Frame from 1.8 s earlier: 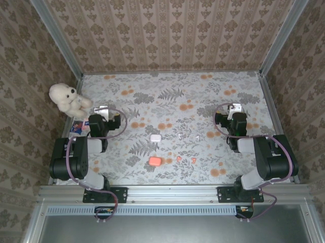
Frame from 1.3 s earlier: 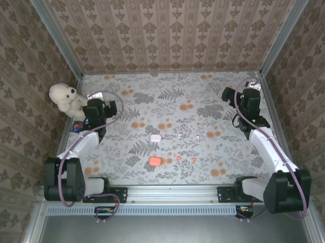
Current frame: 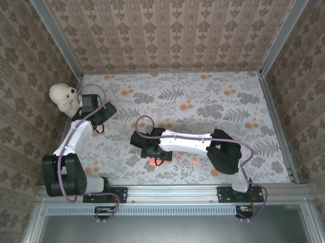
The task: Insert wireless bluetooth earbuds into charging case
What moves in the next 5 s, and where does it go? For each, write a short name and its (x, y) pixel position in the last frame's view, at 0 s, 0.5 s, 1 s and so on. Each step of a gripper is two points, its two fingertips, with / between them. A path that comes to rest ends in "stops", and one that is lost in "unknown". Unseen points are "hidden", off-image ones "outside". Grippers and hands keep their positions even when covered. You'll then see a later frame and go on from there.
pink charging case: (155, 161) (155, 161) (155, 161) (155, 161) hidden hidden (173, 118) (170, 114) (167, 109) (164, 109) (164, 109)
robot's left gripper: (97, 120)/(111, 109) (98, 121)/(112, 109) (99, 120)/(112, 108) (99, 120)/(112, 108) (100, 120)/(113, 108) (103, 118)/(116, 106) (119, 120)/(128, 110) (145, 115)/(152, 111) (154, 114)/(159, 111) (159, 111)/(164, 109) (163, 110)/(167, 109)
robot's right gripper: (149, 155)/(166, 156) (147, 159)/(164, 160) (148, 162)/(162, 163) (148, 162)/(163, 163) (151, 162)/(162, 163) (151, 155)/(162, 156) (166, 118)/(175, 123) (166, 107)/(173, 114) (164, 106)/(170, 114) (160, 104)/(166, 112) (159, 104)/(165, 112)

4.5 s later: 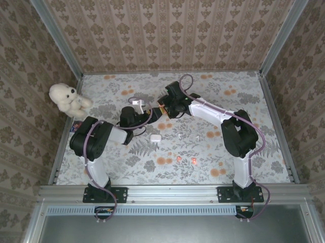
robot's left gripper: (159, 111)/(164, 109) (163, 110)/(167, 109) (162, 109)/(165, 108) (162, 107)/(164, 107) (163, 107)/(164, 106) (159, 106)/(160, 105) (161, 104)/(162, 104) (164, 107)/(166, 107) (164, 106)/(165, 106) (165, 106)/(166, 107) (165, 102)/(166, 102)
robot's right gripper: (160, 104)/(166, 112) (159, 104)/(165, 112) (159, 104)/(165, 112) (159, 104)/(164, 113) (158, 103)/(165, 113) (176, 94)/(186, 105) (172, 106)/(182, 108) (167, 111)/(175, 112) (169, 109)/(177, 111) (172, 110)/(180, 112) (172, 106)/(178, 108)

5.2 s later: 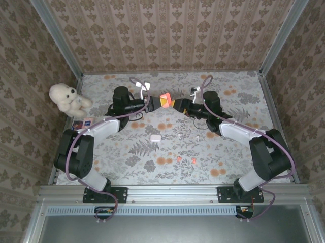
pink charging case: (166, 100) (167, 101) (167, 100) (169, 99) (171, 98) (173, 100) (172, 104) (171, 108) (171, 112) stops
robot's left gripper: (166, 100)/(166, 100) (168, 100)/(168, 100) (168, 100)/(169, 100) (168, 98)/(169, 99) (158, 100)/(163, 100) (155, 90)/(162, 94) (163, 104)/(169, 107) (165, 108)/(170, 111) (167, 112)/(170, 114) stops
robot's right gripper: (172, 104)/(176, 106) (171, 102)/(174, 104) (171, 101)/(172, 103) (171, 102)/(172, 102) (174, 102)/(174, 102) (178, 102)/(178, 102) (179, 108)/(179, 108) (175, 110)/(175, 109) (174, 112)/(174, 112) stops

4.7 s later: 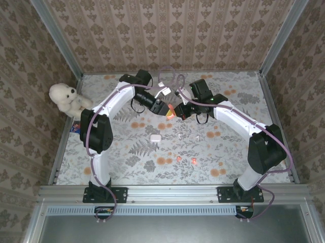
pink charging case: (171, 112) (170, 112) (165, 111) (160, 104) (157, 105) (155, 101) (158, 102) (159, 96) (159, 89) stops
robot's left gripper: (169, 113)/(172, 114) (169, 112)/(170, 113) (167, 113)/(168, 113) (159, 104)/(160, 106) (155, 105)/(157, 107) (154, 102)/(157, 104) (157, 103)/(160, 106) (159, 97)/(162, 99) (158, 90)/(161, 93) stops
robot's right gripper: (174, 112)/(175, 112) (174, 112)/(174, 112) (174, 112)/(179, 109) (183, 128)/(192, 128) (175, 144)/(186, 146) (178, 144)/(188, 147) (182, 124)/(193, 128) (176, 144)/(186, 146) (176, 147)/(186, 150) (173, 154)/(183, 156) (175, 155)/(184, 157)

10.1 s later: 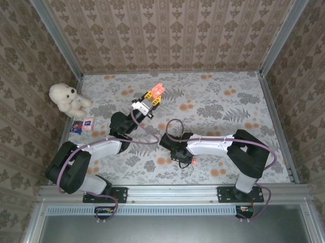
pink charging case: (157, 91) (157, 91) (158, 90) (160, 87) (166, 86) stops
robot's left gripper: (156, 91)/(160, 94) (156, 91)/(160, 94) (157, 91)/(160, 93) (159, 88)/(162, 91) (166, 87)/(169, 90) stops
robot's right gripper: (179, 157)/(182, 158) (178, 153)/(182, 154) (181, 132)/(185, 133) (190, 98)/(195, 100) (179, 81)/(183, 81) (171, 78)/(175, 78) (167, 81)/(170, 81) stops

